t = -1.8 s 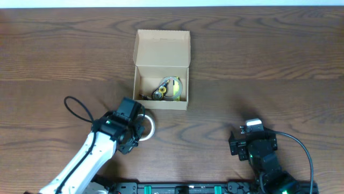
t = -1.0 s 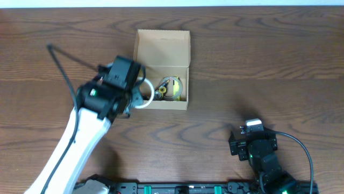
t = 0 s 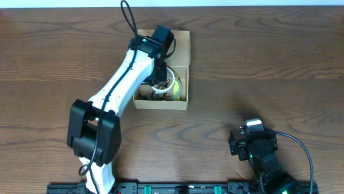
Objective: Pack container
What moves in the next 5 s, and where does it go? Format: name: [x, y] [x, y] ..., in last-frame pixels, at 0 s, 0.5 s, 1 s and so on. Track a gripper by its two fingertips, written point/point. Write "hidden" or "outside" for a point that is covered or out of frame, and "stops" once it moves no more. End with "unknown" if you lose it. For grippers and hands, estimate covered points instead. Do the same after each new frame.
white tape roll: [162, 79] [165, 82] [164, 87] stops
robot's left gripper: [150, 80]/[151, 80] [153, 83]/[154, 83] [151, 82]/[158, 82] [143, 79]/[167, 80] [135, 61]/[164, 60] [108, 80]/[141, 79] [95, 82]/[129, 75] [82, 77]/[115, 66] [96, 51]/[97, 51] [103, 51]/[104, 50] [122, 56]/[122, 56]
robot's right gripper: [233, 132]/[261, 127] [233, 132]/[261, 127] [233, 132]/[261, 127] [233, 132]/[261, 127] [233, 132]/[261, 127] [233, 132]/[261, 127] [229, 124]/[256, 115] [204, 84]/[233, 68] [223, 50]/[224, 49] [212, 55]/[212, 55] [201, 56]/[201, 56]

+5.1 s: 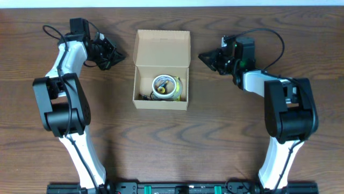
cardboard box with hinged lid: [162, 70] [162, 70] [163, 67] [163, 70] [162, 82] [162, 88] stops
robot's left gripper: [124, 57]/[124, 56] [138, 54]/[138, 54] [142, 52]/[142, 52] [142, 54]/[142, 53] [140, 56]/[140, 56] [129, 67]/[130, 66] [109, 71]/[110, 70] [107, 72]/[108, 71] [107, 72]/[108, 71] [90, 79]/[116, 69] [64, 117]/[99, 108]
robot's right gripper: [200, 55]/[200, 55] [194, 56]/[194, 56] [188, 45]/[188, 45] [183, 38]/[183, 38] [183, 44]/[183, 44] [175, 66]/[175, 66] [166, 93]/[166, 93] [168, 96]/[168, 96] [164, 87]/[168, 85] [183, 80]/[208, 65] [231, 119]/[262, 103]

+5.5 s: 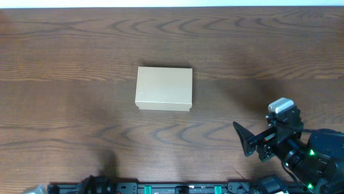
robot's left gripper: [58, 183]/[93, 174] outside/[87, 193] [59, 162]/[96, 157] [83, 133]/[112, 130] [90, 135]/[116, 132] stops
robot's right gripper: [235, 123]/[266, 106] [235, 123]/[266, 106] [235, 123]/[266, 106] [234, 123]/[265, 106] [234, 123]/[265, 106] [234, 123]/[265, 106] [245, 127]/[277, 118] [241, 131]/[270, 126] [238, 133]/[265, 131] stops

